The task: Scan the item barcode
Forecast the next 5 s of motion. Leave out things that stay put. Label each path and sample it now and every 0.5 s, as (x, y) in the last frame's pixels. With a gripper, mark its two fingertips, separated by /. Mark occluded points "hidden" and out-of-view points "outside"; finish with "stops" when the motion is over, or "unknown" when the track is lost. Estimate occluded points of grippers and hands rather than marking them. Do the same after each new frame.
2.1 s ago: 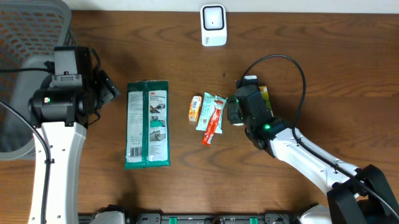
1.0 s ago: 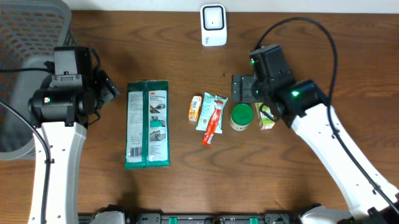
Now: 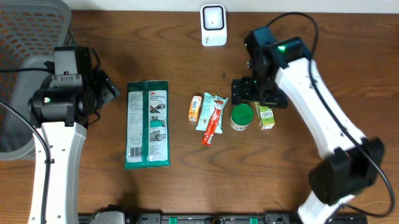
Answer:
white jar with green lid: (241, 117) (241, 117) (241, 117) (241, 117) (241, 117) (241, 117) (240, 117) (240, 118) (240, 115) (238, 99) hidden
robot's right gripper: (235, 104)/(267, 107) (228, 109)/(257, 111) (224, 113)/(252, 115) (225, 117)/(250, 119) (229, 119)/(252, 121) (230, 118)/(250, 120) (230, 120)/(247, 122) (230, 121)/(248, 122) (230, 121)/(248, 122) (230, 114)/(248, 113) (214, 38)/(235, 35)

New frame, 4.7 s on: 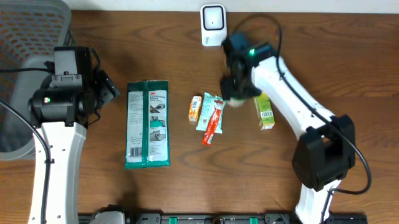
white jar with green lid: (237, 93) hidden hidden hidden hidden hidden hidden (365, 111) (361, 116) stops
robot's right gripper: (226, 93)/(244, 91) (212, 15)/(233, 11) (204, 7)/(222, 4) outside (209, 7)/(227, 1) (271, 23)/(296, 15) (342, 68)/(365, 73) (353, 108)/(370, 119) (345, 110)/(370, 128) (359, 96)/(387, 116) (327, 81)/(339, 87)

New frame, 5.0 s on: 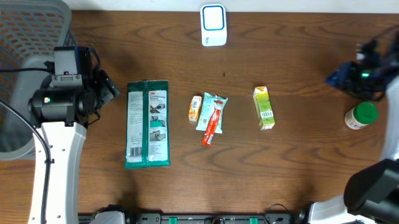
green and yellow drink carton: (264, 108) (264, 108) (264, 108) (264, 108) (271, 107) (279, 105) (266, 107) (254, 109) (267, 109) (284, 106) (289, 104)
robot's right gripper: (327, 81)/(339, 87) (258, 99)/(275, 99) (248, 106)/(268, 101) (253, 108)/(273, 103) (261, 110)/(271, 108) (278, 107)/(286, 106) (256, 110)/(268, 109) (247, 112)/(259, 112) (256, 111)/(263, 111) (285, 105)/(292, 105) (285, 106)/(292, 106)

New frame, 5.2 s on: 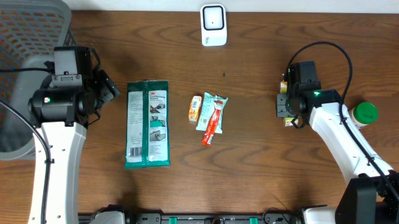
green and yellow drink carton: (289, 104) (275, 90) (272, 96) (270, 103) (267, 109) (267, 109) (267, 109) (267, 109) (266, 103) (264, 92) (262, 82)
robot's right gripper: (284, 105)/(291, 105) (271, 92)/(278, 92) (266, 103)/(278, 103) (262, 101)/(280, 100) (263, 102)/(282, 103) (274, 77)/(299, 79) (254, 94)/(276, 94) (251, 104)/(276, 100) (257, 103)/(269, 101) (259, 97)/(270, 95) (255, 77)/(267, 73)

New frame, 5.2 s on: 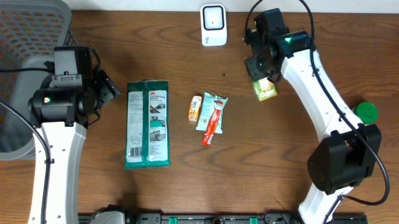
green and yellow drink carton: (261, 78) (260, 65) (270, 63) (271, 79) (266, 92) (264, 87) (264, 84) stops
robot's right gripper: (252, 71)/(265, 67) (255, 56)/(266, 55) (269, 50)/(281, 50) (272, 83)/(276, 83) (265, 90)/(272, 90) (259, 90)/(273, 90) (260, 93)/(273, 93) (260, 46)/(292, 49) (252, 69)/(272, 72) (256, 71)/(270, 74) (257, 68)/(273, 71)

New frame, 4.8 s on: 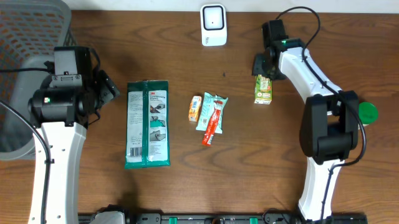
green and yellow drink carton: (264, 84) (264, 84) (276, 71) hidden hidden (273, 95) stops
robot's right gripper: (258, 70)/(274, 73) (260, 75)/(270, 76) (276, 55)/(286, 57) (273, 65)/(279, 67) (265, 83)/(272, 86) (257, 95)/(264, 98) (251, 69)/(276, 75) (285, 79)/(310, 88) (261, 99)/(277, 106) (249, 104)/(266, 106) (294, 79)/(297, 80)

